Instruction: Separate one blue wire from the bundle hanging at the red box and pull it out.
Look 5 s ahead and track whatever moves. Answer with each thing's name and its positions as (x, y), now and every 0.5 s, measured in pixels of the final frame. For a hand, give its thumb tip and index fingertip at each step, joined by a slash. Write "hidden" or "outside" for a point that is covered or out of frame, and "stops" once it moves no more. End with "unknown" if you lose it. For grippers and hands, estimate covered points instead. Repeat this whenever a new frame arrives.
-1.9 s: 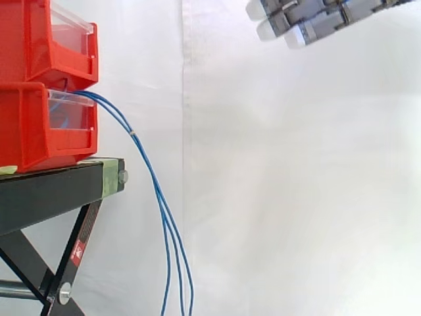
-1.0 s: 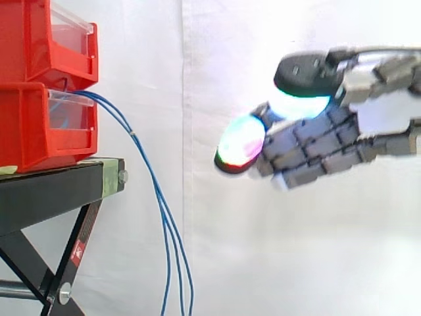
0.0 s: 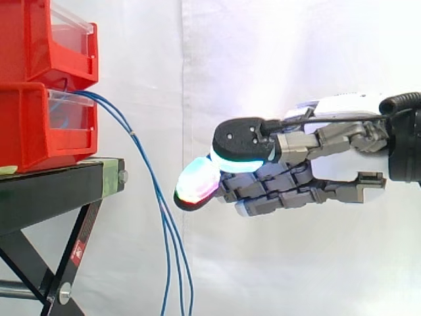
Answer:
five-fingered robot hand: (220, 158)/(189, 192) (183, 162)/(157, 193) (146, 165)/(125, 194) (126, 159)/(109, 191) (128, 177)/(117, 209) (134, 169)/(123, 201) (141, 151)/(130, 183) (147, 135)/(138, 166) (143, 130)/(134, 160) (137, 126)/(130, 156) (137, 130)/(130, 161)

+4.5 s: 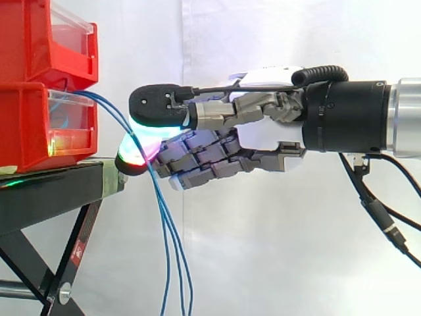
blue wire bundle: (159, 192) (159, 192) (159, 192) (159, 192) (158, 192) (157, 192) (160, 192) (166, 191) (173, 190) stops
five-fingered robot hand: (137, 126)/(130, 156) (137, 130)/(130, 161) (136, 135)/(130, 165) (136, 139)/(130, 170) (134, 136)/(128, 168) (132, 133)/(126, 167) (132, 131)/(126, 164) (131, 126)/(126, 159) (128, 118)/(123, 148) (131, 118)/(125, 150) (141, 118)/(132, 151)

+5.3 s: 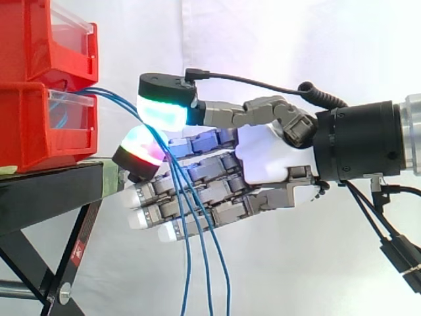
blue wire bundle: (184, 190) (197, 185) (207, 183) (220, 188) (229, 188) (256, 167) (262, 164) (272, 142) (277, 137) (280, 133) (278, 133)
five-fingered robot hand: (147, 115)/(137, 145) (149, 101)/(138, 129) (147, 107)/(137, 139) (147, 119)/(141, 157) (149, 124)/(148, 162) (156, 99)/(156, 133) (162, 97)/(162, 130) (171, 74)/(172, 107) (177, 74)/(179, 103) (183, 75)/(184, 101) (185, 82)/(185, 101)

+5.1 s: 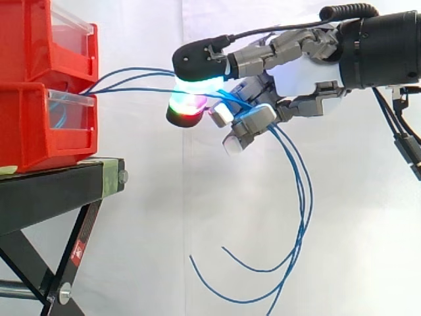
five-fingered robot hand: (185, 83)/(185, 101) (187, 85)/(185, 101) (182, 66)/(185, 101) (182, 70)/(185, 101) (182, 70)/(185, 101) (183, 71)/(186, 101) (184, 73)/(186, 101) (185, 80)/(185, 100) (186, 82)/(184, 99) (183, 61)/(184, 100) (183, 67)/(184, 100)

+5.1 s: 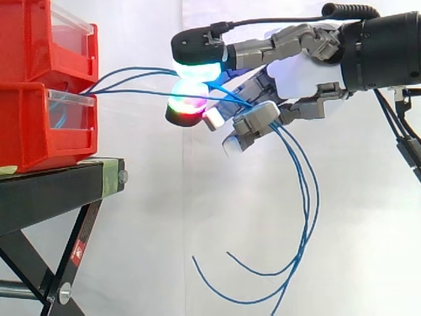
five-fingered robot hand: (184, 72)/(184, 100) (183, 74)/(185, 101) (183, 74)/(185, 101) (183, 74)/(184, 101) (186, 85)/(184, 101) (185, 81)/(184, 101) (183, 74)/(184, 100) (183, 70)/(184, 101) (182, 66)/(184, 100) (181, 63)/(185, 99) (182, 69)/(185, 101)

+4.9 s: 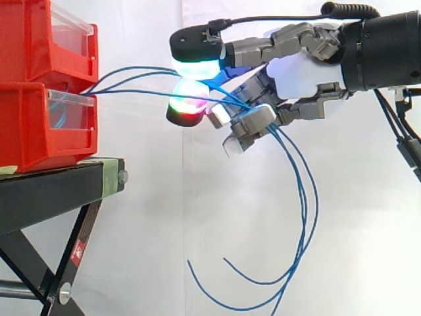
blue wire bundle: (280, 136) (278, 135) (281, 135) (289, 134) (293, 132) (293, 132) (291, 131) (287, 132) (283, 133) (280, 134) (280, 135)
five-fingered robot hand: (182, 69)/(185, 101) (183, 70)/(185, 101) (181, 54)/(185, 101) (182, 61)/(185, 101) (182, 62)/(185, 101) (182, 62)/(185, 100) (182, 64)/(189, 98) (182, 61)/(189, 98) (182, 58)/(189, 99) (182, 57)/(189, 99) (182, 68)/(189, 99)

